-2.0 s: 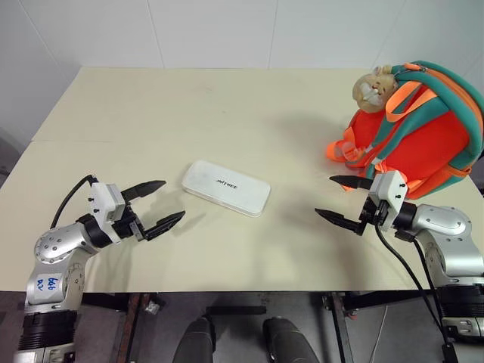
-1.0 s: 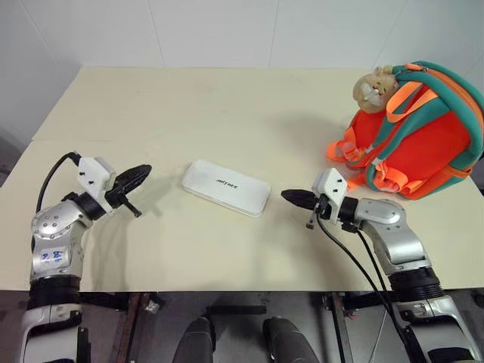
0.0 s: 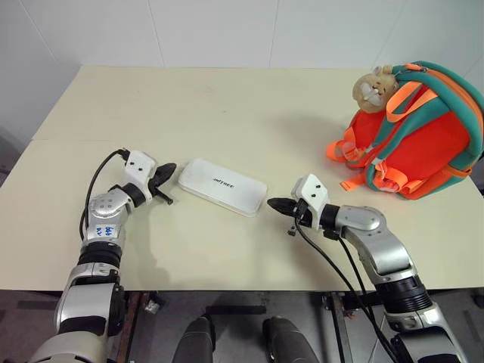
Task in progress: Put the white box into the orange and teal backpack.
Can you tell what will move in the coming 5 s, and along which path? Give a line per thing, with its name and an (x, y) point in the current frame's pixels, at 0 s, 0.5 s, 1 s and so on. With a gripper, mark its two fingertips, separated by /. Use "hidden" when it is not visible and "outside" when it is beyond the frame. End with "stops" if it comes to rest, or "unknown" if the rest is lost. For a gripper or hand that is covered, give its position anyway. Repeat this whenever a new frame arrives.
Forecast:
white plastic box: (224, 187) (224, 187) (237, 195) (259, 206) (276, 216) (276, 216) (276, 216) (280, 216) (280, 216) (284, 220) (289, 219)
left gripper: (175, 164)/(176, 166) (184, 164)/(185, 167) (195, 178)/(196, 180) (212, 196)/(212, 199) (218, 205)/(219, 207) (230, 212)/(227, 214) (243, 222)/(236, 222) (247, 219)/(240, 221) (256, 222)/(249, 223) (261, 229)/(256, 230) (262, 228)/(257, 229)
right gripper: (268, 200)/(268, 203) (264, 200)/(264, 202) (279, 203)/(279, 206) (303, 211)/(303, 214) (324, 217)/(324, 222) (326, 217)/(319, 227) (325, 219)/(312, 234) (324, 222)/(310, 240) (324, 224)/(311, 244) (330, 226)/(318, 248) (337, 230)/(323, 253)

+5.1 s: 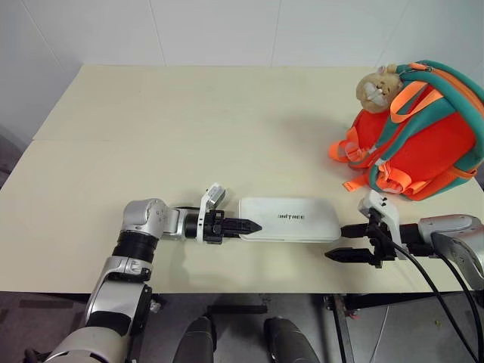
white plastic box: (290, 219) (254, 204) (241, 198) (225, 188) (204, 176) (196, 177) (190, 150) (201, 109) (218, 103) (211, 130) (207, 138)
orange and teal backpack: (414, 132) (414, 132) (414, 132) (387, 133) (353, 133) (321, 163) (318, 182) stops
tan plush hamster keychain: (374, 91) (374, 91) (374, 91) (341, 94) (300, 98) (276, 147) (281, 180) (284, 192) (282, 193) (277, 188) (278, 185)
left gripper: (262, 228)/(257, 229) (233, 216)/(229, 218) (225, 213)/(222, 216) (210, 204)/(208, 207) (193, 191)/(190, 196) (187, 195)/(185, 199) (178, 181)/(172, 181) (175, 157)/(163, 152) (181, 157)/(167, 147) (178, 175)/(166, 159) (181, 175)/(172, 158)
right gripper: (338, 231)/(324, 254) (379, 173)/(355, 187) (363, 141)/(354, 141) (336, 146)/(326, 146) (305, 151)/(294, 152) (310, 198)/(300, 202) (319, 218)/(310, 224) (320, 220)/(311, 226) (318, 220)/(310, 226) (315, 218)/(307, 224) (315, 218)/(306, 224)

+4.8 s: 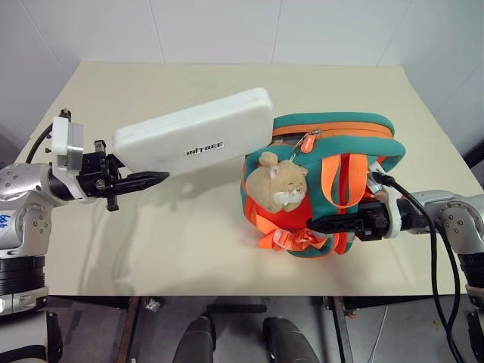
white plastic box: (195, 134) (226, 145) (257, 155) (290, 166) hidden hidden hidden hidden hidden hidden hidden
tan plush hamster keychain: (276, 184) (280, 187) (285, 190) (284, 188) (280, 192) (271, 205) (272, 194) (273, 189) (274, 186) (220, 167) (219, 194)
left gripper: (169, 175)/(158, 158) (197, 175)/(192, 158) (225, 176)/(226, 158) (255, 172)/(261, 154) (267, 175)/(277, 153) (261, 200)/(280, 159) (254, 210)/(260, 158) (258, 202)/(259, 164) (264, 190)/(262, 171) (211, 170)/(208, 155) (216, 195)/(214, 185)
right gripper: (315, 218)/(306, 224) (314, 219)/(305, 225) (313, 220)/(304, 227) (312, 220)/(303, 226) (308, 222)/(299, 228) (305, 223)/(296, 229) (302, 221)/(293, 227) (300, 220)/(291, 226) stops

